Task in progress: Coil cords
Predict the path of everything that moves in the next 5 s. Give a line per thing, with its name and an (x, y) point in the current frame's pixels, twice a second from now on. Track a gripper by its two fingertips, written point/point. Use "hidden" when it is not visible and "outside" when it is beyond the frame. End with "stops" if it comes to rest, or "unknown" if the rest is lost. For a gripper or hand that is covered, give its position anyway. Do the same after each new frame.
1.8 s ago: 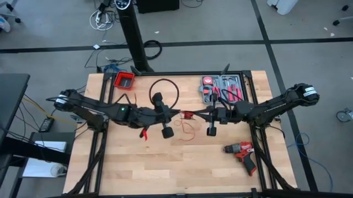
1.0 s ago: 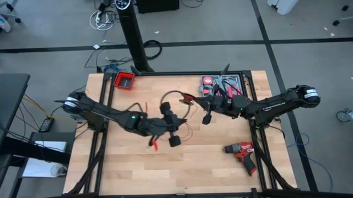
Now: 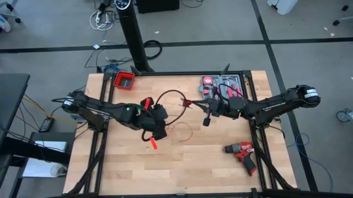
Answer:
red wire spool: (186, 103) (186, 108) (187, 112) (189, 115) (191, 118) (191, 109) (192, 99) (192, 90) (192, 103) (192, 99) (193, 94)
thin red wire: (179, 127) (179, 131) (179, 134) (180, 135) (180, 136) (180, 133) (181, 131) (181, 129) (179, 132) (181, 131) (181, 130)
robot's left gripper: (163, 115)/(163, 116) (164, 113)/(166, 118) (178, 111)/(180, 117) (179, 110)/(182, 116) (179, 108)/(182, 113) (181, 110)/(181, 110) (183, 115)/(183, 115) (186, 118)/(186, 118) (172, 109)/(172, 109) (175, 115)/(175, 115) (183, 124)/(183, 124)
robot's right gripper: (192, 101)/(192, 101) (192, 104)/(192, 104) (192, 110)/(192, 110) (195, 113)/(195, 113) (195, 114)/(195, 114) (196, 115)/(196, 115) (196, 99)/(196, 99) (199, 91)/(199, 91) (199, 100)/(199, 100) (199, 99)/(199, 99) (200, 89)/(200, 89)

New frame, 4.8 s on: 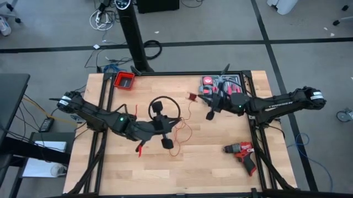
red wire spool: (192, 97) (194, 90) (195, 90) (196, 89) (195, 98) (195, 114) (195, 113) (194, 110) (194, 109) (195, 107) (193, 107)
robot's left gripper: (181, 119)/(181, 119) (188, 127)/(188, 127) (188, 131)/(188, 131) (180, 128)/(180, 128) (177, 126)/(177, 126) (168, 108)/(168, 108) (170, 100)/(172, 106) (178, 103)/(181, 108) (182, 109)/(184, 115) (185, 110)/(187, 116) (186, 108)/(188, 114)
robot's right gripper: (199, 94)/(199, 94) (200, 89)/(200, 89) (200, 89)/(200, 89) (203, 89)/(203, 89) (202, 96)/(202, 96) (200, 112)/(200, 112) (201, 111)/(201, 111) (200, 108)/(200, 108) (200, 108)/(200, 108) (200, 106)/(200, 106) (199, 104)/(199, 104)

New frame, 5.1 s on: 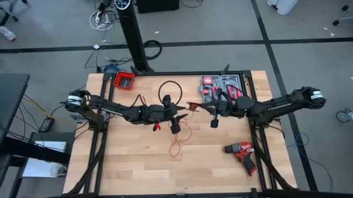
red wire spool: (193, 107) (194, 102) (193, 101) (190, 102) (188, 103) (188, 100) (188, 97) (189, 95) stops
robot's left gripper: (186, 108)/(188, 114) (186, 103)/(189, 108) (187, 104)/(189, 110) (188, 103)/(190, 108) (187, 102)/(189, 107) (184, 104)/(184, 104) (178, 102)/(178, 102) (183, 106)/(183, 106) (194, 115)/(194, 115) (173, 113)/(173, 113) (168, 98)/(168, 98)
robot's right gripper: (198, 105)/(198, 105) (201, 99)/(201, 99) (198, 101)/(198, 101) (194, 101)/(194, 101) (193, 101)/(193, 101) (193, 102)/(193, 102) (193, 99)/(193, 99) (196, 91)/(196, 91) stops

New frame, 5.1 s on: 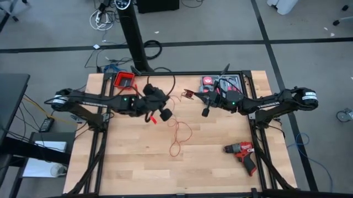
red wire spool: (189, 94) (189, 94) (189, 94) (189, 93) (190, 92) (190, 92) (190, 92) (192, 89) (197, 83) (203, 76) (205, 76)
robot's left gripper: (170, 97)/(170, 97) (179, 98)/(179, 98) (181, 101)/(181, 101) (187, 114)/(187, 114) (187, 130)/(187, 130) (184, 127)/(184, 127) (167, 118)/(167, 118) (148, 98)/(148, 98) (152, 95)/(152, 95) (167, 114)/(167, 114) (173, 126)/(173, 126)
robot's right gripper: (194, 93)/(194, 93) (195, 93)/(195, 93) (195, 93)/(195, 93) (195, 93)/(195, 93) (196, 91)/(196, 91) (196, 91)/(196, 91) (196, 91)/(196, 91) (196, 92)/(196, 92) (199, 88)/(199, 88) (210, 76)/(210, 76) (209, 77)/(209, 77)

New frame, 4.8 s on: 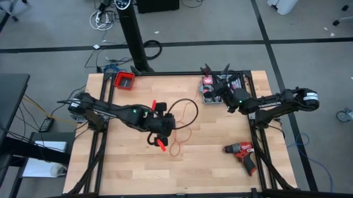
red wire spool: (206, 70) (202, 84) (198, 105) (200, 104) (202, 97) (206, 88) (209, 69) (212, 66) (205, 83) (197, 102) (193, 97)
thin red wire: (183, 124) (183, 127) (180, 131) (179, 130) (179, 128) (179, 126) (179, 126) (178, 126) (178, 127) (179, 129) (181, 130)
robot's left gripper: (171, 124)/(171, 124) (177, 133)/(177, 133) (171, 125)/(171, 125) (153, 105)/(153, 105) (155, 103)/(155, 103) (171, 113)/(171, 113) (170, 124)/(170, 124) (165, 123)/(165, 123) (165, 120)/(165, 120) (157, 105)/(159, 111) (173, 104)/(176, 110)
robot's right gripper: (212, 73)/(212, 73) (209, 84)/(209, 84) (205, 102)/(205, 102) (203, 115)/(203, 115) (207, 108)/(207, 108) (210, 88)/(210, 88) (214, 71)/(214, 71) (218, 67)/(218, 67) (210, 80)/(210, 80) (200, 106)/(200, 106) (200, 92)/(200, 92)

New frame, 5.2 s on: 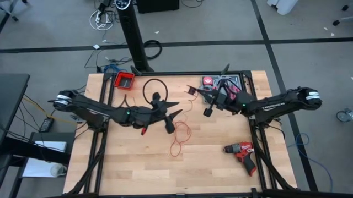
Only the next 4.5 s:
red wire spool: (192, 91) (189, 91) (188, 93) (188, 95) (189, 93) (189, 94) (190, 93) (193, 82) (191, 85) (188, 96)
robot's left gripper: (179, 103)/(182, 109) (185, 101)/(189, 107) (185, 98)/(189, 103) (187, 101)/(187, 101) (188, 106)/(188, 106) (176, 101)/(176, 101) (172, 94)/(172, 94) (180, 113)/(180, 113) (186, 118)/(186, 118) (168, 100)/(168, 100)
robot's right gripper: (197, 90)/(197, 90) (195, 90)/(195, 90) (195, 93)/(195, 93) (194, 93)/(194, 93) (195, 90)/(195, 90) (195, 93)/(195, 93) (196, 93)/(196, 93) (200, 81)/(200, 81) (198, 84)/(198, 84) (195, 95)/(195, 95)

